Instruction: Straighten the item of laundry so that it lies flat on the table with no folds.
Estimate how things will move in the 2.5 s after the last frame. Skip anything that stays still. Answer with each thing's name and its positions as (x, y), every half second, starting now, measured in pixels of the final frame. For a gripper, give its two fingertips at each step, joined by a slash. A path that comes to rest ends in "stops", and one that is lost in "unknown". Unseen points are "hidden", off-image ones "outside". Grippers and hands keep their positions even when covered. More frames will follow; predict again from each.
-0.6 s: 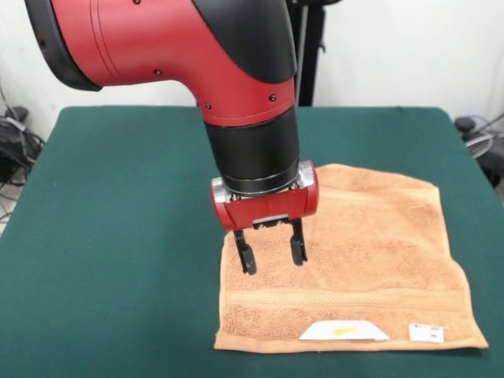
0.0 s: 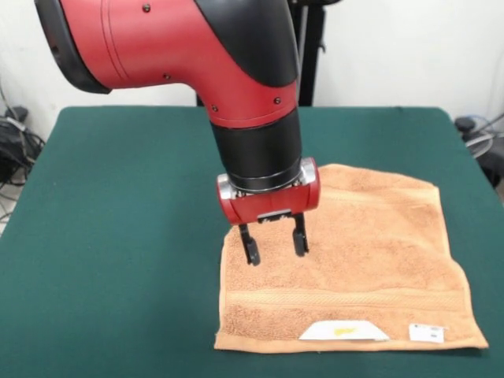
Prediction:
gripper: (300, 254)/(265, 262) (306, 240)/(274, 248) (301, 224)/(272, 232) (283, 219)/(255, 227) (277, 224)/(249, 230) (261, 222)/(233, 228)

